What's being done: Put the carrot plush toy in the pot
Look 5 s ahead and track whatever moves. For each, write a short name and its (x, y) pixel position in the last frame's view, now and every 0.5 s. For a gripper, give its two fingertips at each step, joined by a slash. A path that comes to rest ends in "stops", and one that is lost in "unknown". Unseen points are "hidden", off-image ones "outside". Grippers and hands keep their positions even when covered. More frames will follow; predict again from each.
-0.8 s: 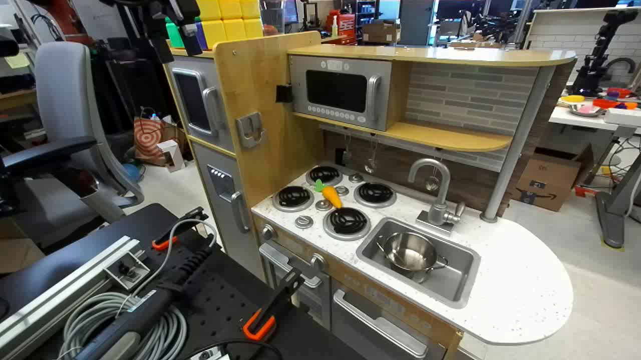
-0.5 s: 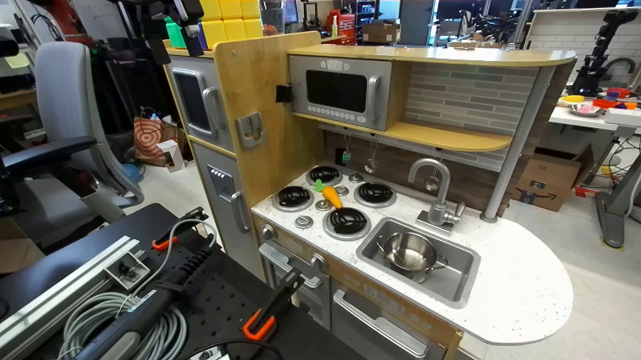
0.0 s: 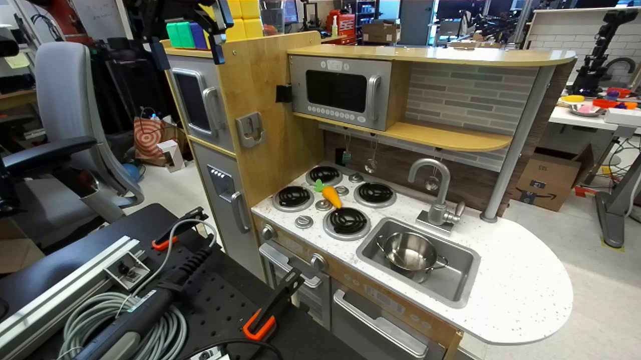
gripper: (220, 63)/(169, 69) (213, 73)/(150, 75) (222, 77)/(165, 82) (280, 84)/(239, 94) (336, 132)/(300, 139) (342, 131)/(307, 137) (343, 138)/(308, 148) (347, 145)/(313, 154) (333, 168)/(303, 179) (336, 174)/(309, 184) (340, 179)/(312, 188)

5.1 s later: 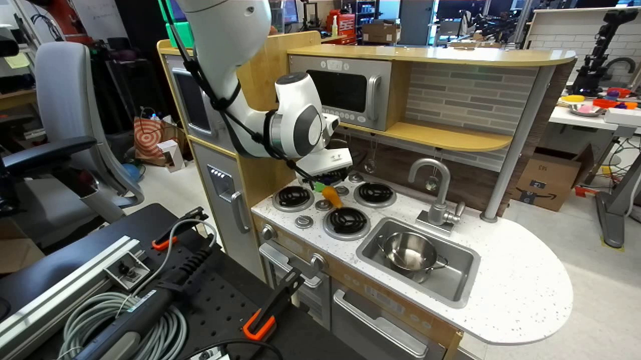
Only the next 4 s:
carrot plush toy: (329, 194) (329, 195) (330, 195) (339, 197) (352, 203) (394, 224) (408, 237) (406, 245) (405, 254)
gripper: (342, 179)/(314, 187) (346, 181)/(319, 187) (344, 187)/(322, 192) (342, 194)/(334, 195) (351, 201)/(347, 201) (383, 221)/(379, 221) (425, 221)/(420, 221) (419, 211)/(395, 209) (396, 179)/(362, 178)

